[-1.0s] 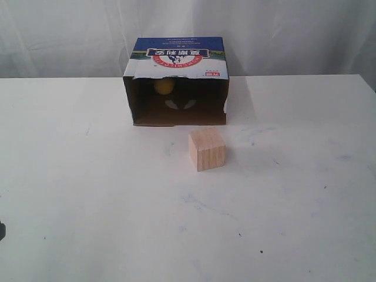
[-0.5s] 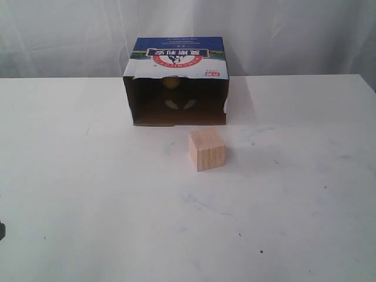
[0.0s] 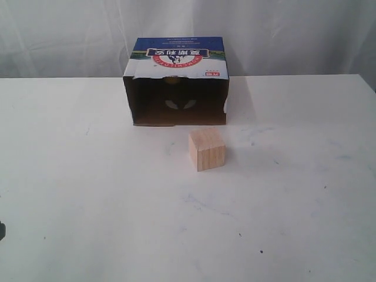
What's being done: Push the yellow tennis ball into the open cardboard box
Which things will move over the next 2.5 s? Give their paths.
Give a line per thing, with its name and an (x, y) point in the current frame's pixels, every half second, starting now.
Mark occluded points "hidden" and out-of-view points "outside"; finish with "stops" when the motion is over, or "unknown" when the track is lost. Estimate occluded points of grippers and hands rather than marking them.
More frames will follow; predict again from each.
yellow tennis ball: (172, 76) (170, 79) (164, 82) (158, 86) (159, 92) (160, 96)

